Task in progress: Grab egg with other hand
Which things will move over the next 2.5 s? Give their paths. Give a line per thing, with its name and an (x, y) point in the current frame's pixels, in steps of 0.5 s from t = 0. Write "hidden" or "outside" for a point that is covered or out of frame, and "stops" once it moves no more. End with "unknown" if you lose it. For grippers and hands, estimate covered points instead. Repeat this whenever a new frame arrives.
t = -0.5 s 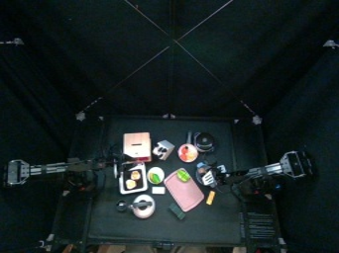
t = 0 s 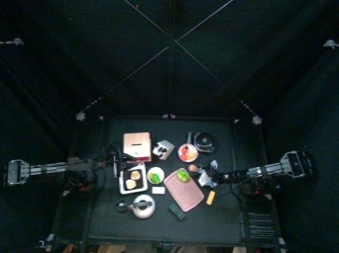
brown egg: (194, 168) (187, 172) (184, 177) (180, 179) stops
robot's left gripper: (134, 163) (138, 165) (154, 175) (168, 176) (173, 178) (175, 180)
robot's right gripper: (196, 170) (190, 174) (187, 179) (183, 181) stops

